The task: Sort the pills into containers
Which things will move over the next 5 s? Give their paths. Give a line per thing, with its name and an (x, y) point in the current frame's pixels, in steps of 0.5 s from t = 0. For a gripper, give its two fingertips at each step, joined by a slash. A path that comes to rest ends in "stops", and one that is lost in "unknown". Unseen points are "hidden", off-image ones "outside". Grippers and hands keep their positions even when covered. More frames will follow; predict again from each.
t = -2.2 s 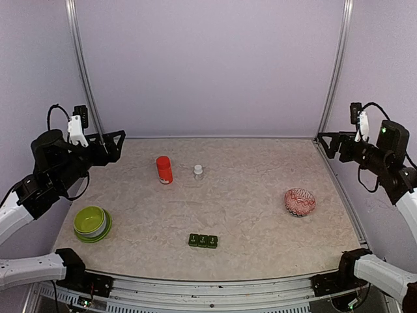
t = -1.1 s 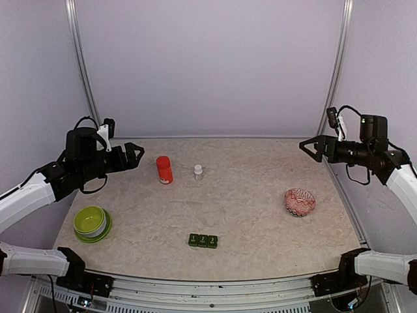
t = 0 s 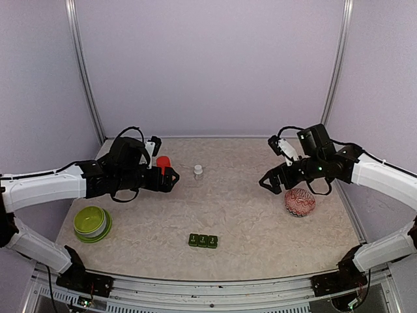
green pill organizer: (203, 241) (203, 241) (203, 241) (203, 241) (203, 241) (203, 241) (202, 233) (203, 228) (206, 229) (210, 230) (210, 231)
robot's left gripper: (154, 173)/(178, 177) (162, 197)/(186, 202) (159, 197)/(182, 201) (157, 201)/(180, 203) (157, 203)/(180, 205) (157, 205)/(179, 208) (160, 208)/(181, 210) (158, 193)/(169, 208) (177, 199)/(180, 229) (193, 212)/(194, 244) (198, 213)/(200, 240)
robot's right gripper: (260, 183)/(279, 172) (237, 211)/(249, 190) (220, 234)/(230, 210) (216, 253)/(223, 229) (212, 255)/(217, 232) (210, 251)/(212, 237) (208, 242)/(210, 231) (211, 240)/(212, 229) (218, 235)/(217, 223) (221, 239)/(220, 228) (221, 240)/(219, 229)

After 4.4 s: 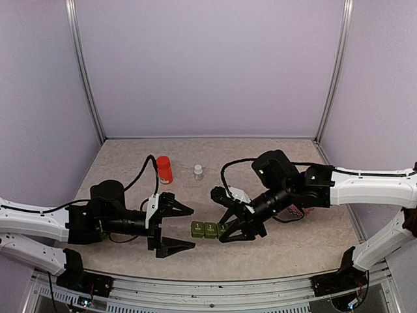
robot's left gripper: (193, 212)/(194, 245) (198, 213)/(200, 239) (197, 216)/(199, 242) (198, 220)/(199, 241) (199, 224)/(200, 239) (199, 220)/(201, 238) (199, 221)/(200, 240) (199, 224)/(200, 239) (200, 226)/(201, 239) (201, 223)/(203, 242) (196, 218)/(199, 249)

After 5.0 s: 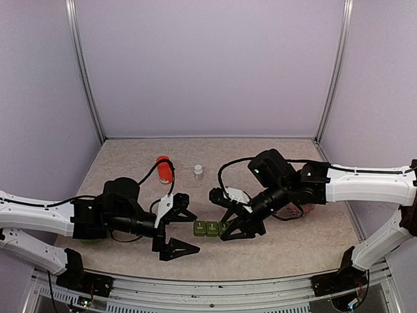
robot's left gripper: (196, 219)/(199, 250) (199, 225)/(199, 252) (200, 223)/(200, 246) (200, 223)/(200, 243) (198, 219)/(199, 240) (200, 223)/(201, 243) (199, 220)/(199, 240) (199, 226)/(199, 236) (199, 221)/(200, 241) (197, 212)/(202, 241) (196, 211)/(204, 237)

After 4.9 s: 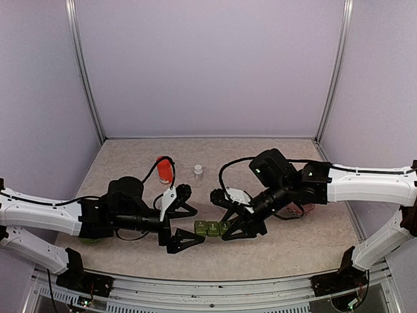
green pill organizer: (213, 229) (213, 229) (213, 229) (212, 229) (213, 229) (213, 230) (214, 229) (212, 223) (216, 211) (215, 207) (213, 204)
robot's left gripper: (197, 212)/(204, 239) (194, 207)/(202, 231) (191, 199)/(202, 220) (189, 198)/(204, 215) (186, 197)/(203, 211) (188, 204)/(203, 219) (189, 204)/(203, 220) (166, 181)/(185, 193) (154, 187)/(174, 197) (150, 195)/(170, 205) (146, 194)/(166, 204)
robot's right gripper: (224, 237)/(222, 225) (223, 237)/(222, 225) (224, 238)/(223, 227) (223, 240)/(222, 228) (223, 242)/(222, 230) (224, 239)/(223, 227) (224, 239)/(224, 227) (224, 234)/(224, 222) (225, 221)/(228, 211) (220, 209)/(223, 200) (219, 213)/(223, 202)

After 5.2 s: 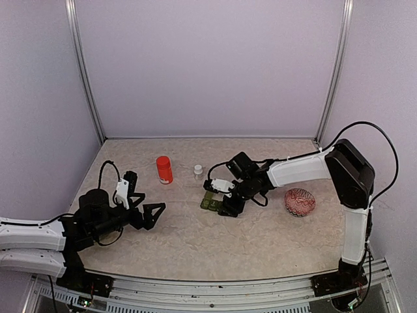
robot's left gripper: (144, 195)/(164, 204) (144, 194)/(164, 203) (140, 179)/(162, 184) (145, 156)/(169, 154) (154, 152)/(177, 153) (171, 167)/(194, 175) (180, 185)/(199, 198) (187, 192)/(204, 206) (182, 183)/(202, 196) (154, 144)/(177, 149) (149, 153)/(171, 157)
robot's right gripper: (220, 213)/(226, 199) (223, 211)/(233, 191) (227, 196)/(240, 180) (240, 189)/(258, 175) (228, 213)/(245, 195) (229, 214)/(248, 197) (240, 197)/(261, 182) (242, 198)/(264, 183) (246, 196)/(268, 182) (240, 199)/(261, 185) (240, 201)/(260, 187)

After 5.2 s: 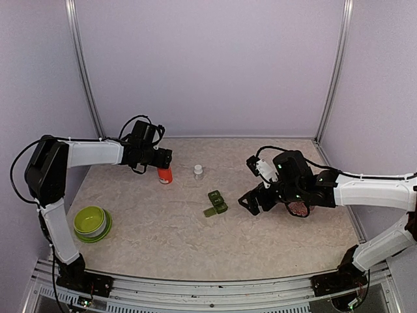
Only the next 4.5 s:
red pill bottle: (164, 170) (164, 170) (164, 170) (181, 178) (203, 187) (221, 194) (231, 194) (235, 191) (236, 189) (237, 185)
robot's left gripper: (151, 155)/(171, 159) (154, 158)/(171, 162) (158, 160)/(169, 162) (163, 160)/(174, 163) (195, 169)/(204, 176) (213, 175)/(217, 186) (221, 174)/(223, 188) (223, 171)/(225, 186) (224, 170)/(227, 185) (222, 167)/(228, 176)
robot's right gripper: (240, 201)/(260, 187) (240, 201)/(260, 187) (240, 201)/(260, 187) (239, 203)/(258, 187) (237, 210)/(245, 189) (239, 212)/(238, 186) (238, 214)/(230, 187) (239, 210)/(230, 188) (237, 206)/(231, 191) (237, 200)/(235, 184)

